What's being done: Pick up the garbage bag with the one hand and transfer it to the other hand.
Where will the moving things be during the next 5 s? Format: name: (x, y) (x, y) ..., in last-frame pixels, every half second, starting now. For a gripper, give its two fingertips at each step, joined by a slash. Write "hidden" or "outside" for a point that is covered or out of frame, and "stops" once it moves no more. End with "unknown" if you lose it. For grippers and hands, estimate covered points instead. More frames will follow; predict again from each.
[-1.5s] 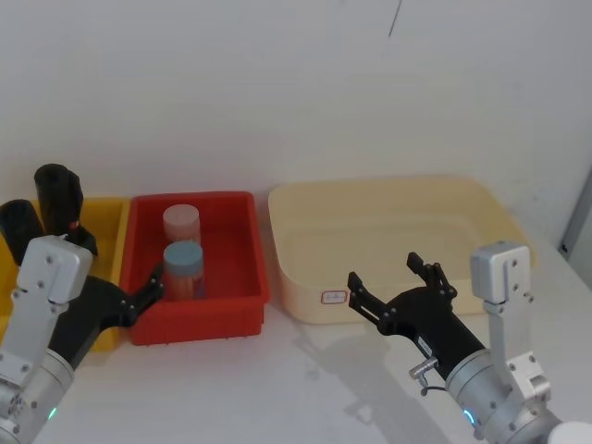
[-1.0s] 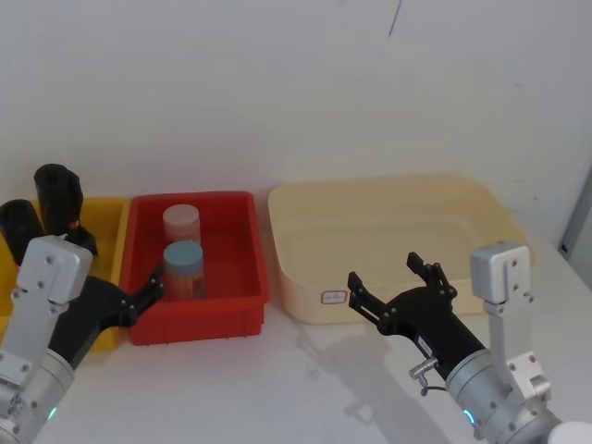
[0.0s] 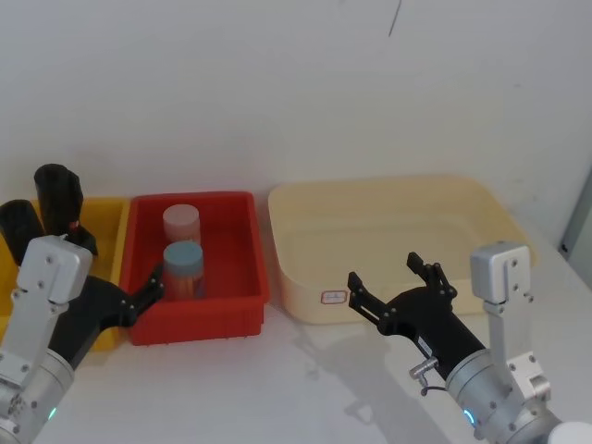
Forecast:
robot's left gripper: (101, 237)/(165, 264) (101, 244)/(165, 271) (82, 257)/(149, 283) (33, 261)/(104, 279) outside/(66, 271) outside/(46, 264) outside/(37, 255) outside/(51, 242) (0, 226)/(61, 236) (18, 222)/(61, 231) (28, 223)/(55, 228)

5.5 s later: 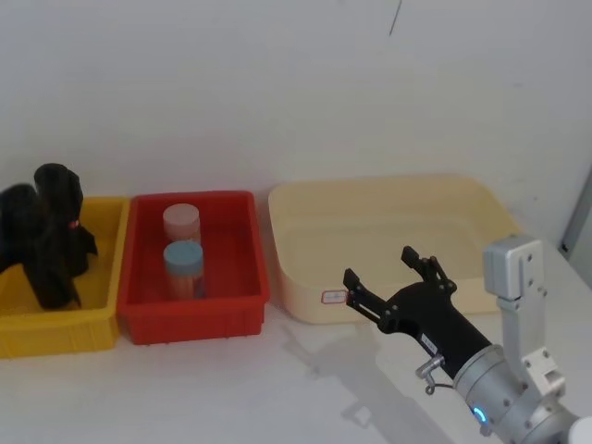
black garbage bag roll: (38, 246) (54, 191) (92, 166) (137, 179) (181, 204) (219, 231) (254, 261) (290, 290) (304, 296) stops
robot's left gripper: (35, 209)/(57, 215) (51, 151)/(73, 157) (95, 126)/(113, 132) (145, 136)/(160, 143) (198, 161)/(209, 171) (241, 188)/(247, 201) (282, 220)/(283, 237) (324, 253)/(318, 273) (341, 264)/(334, 284) (346, 267)/(338, 288) (350, 264)/(339, 293)
robot's right gripper: (348, 270)/(404, 247) (337, 270)/(388, 237) (327, 296)/(367, 248) (300, 342)/(329, 279) (280, 366)/(305, 301) (269, 350)/(298, 296) (259, 331)/(293, 282) (255, 328)/(291, 278) (255, 333)/(286, 289) (260, 327)/(279, 301) (261, 326)/(279, 301)

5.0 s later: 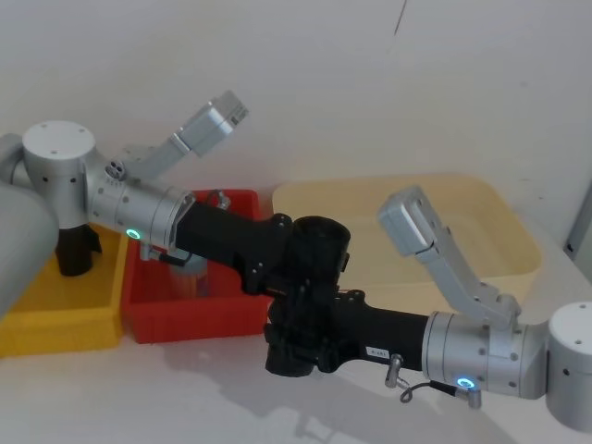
black garbage bag roll: (306, 296) (316, 273) (340, 258) (351, 231) (353, 186) (347, 139) (327, 235) (351, 244) (374, 252) (388, 257) (388, 257)
robot's left gripper: (350, 264)/(339, 293) (345, 252)/(327, 305) (311, 236)/(303, 288) (272, 210)/(278, 258) (230, 187)/(250, 230) (182, 171)/(214, 210) (129, 164)/(173, 195) (75, 161)/(129, 186) (17, 163)/(80, 180) outside/(54, 179) outside/(46, 179)
robot's right gripper: (261, 326)/(279, 301) (277, 300)/(296, 277) (312, 281)/(331, 260) (324, 254)/(344, 235) (323, 203)/(347, 187) (320, 152)/(347, 141) (310, 143)/(347, 129) (301, 144)/(354, 125) (300, 144)/(353, 124) (279, 171)/(329, 144) (232, 226)/(274, 190)

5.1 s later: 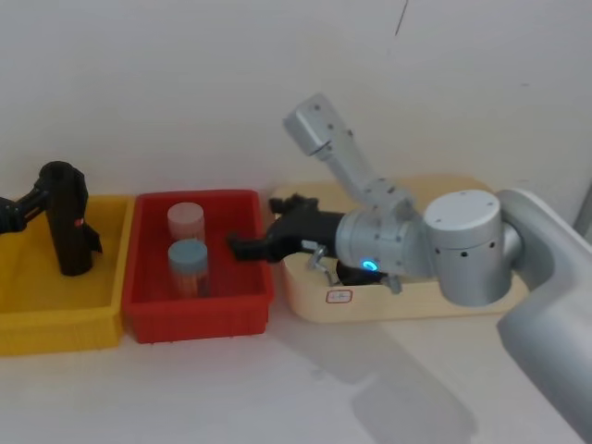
toothpick jar with blue lid: (186, 272) (186, 272) (186, 272) (186, 272) (187, 271) (187, 270) (189, 268) (198, 248) (221, 200) (271, 148) (308, 159)
robot's right gripper: (221, 237)/(263, 201) (186, 270)/(227, 231) (172, 257)/(215, 221) (161, 259)/(205, 224) (154, 254)/(199, 223) (160, 263)/(203, 233) (168, 265)/(200, 242) (172, 254)/(201, 235) (199, 186)/(230, 174) (257, 125)/(289, 121) (294, 142)/(326, 137)

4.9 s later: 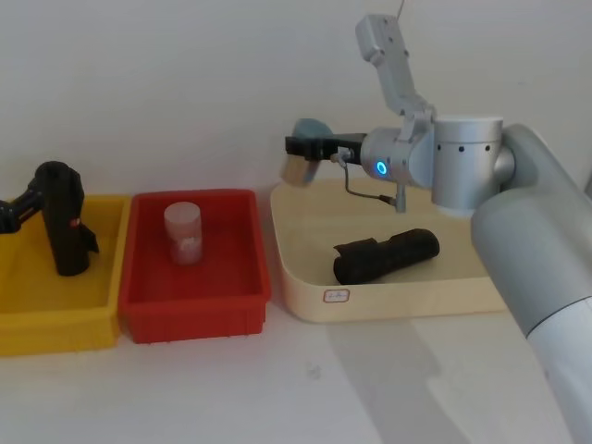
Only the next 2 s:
toothpick jar with blue lid: (306, 153) (313, 185) (320, 217) (321, 228) (321, 228)
robot's left gripper: outside/(43, 180) outside/(43, 180) outside/(51, 179) (19, 162)/(81, 179) (61, 164)/(114, 186)
robot's right gripper: (287, 137)/(319, 133) (303, 151)/(348, 145) (306, 159)/(354, 151) (306, 190)/(350, 177) (302, 242)/(342, 219)

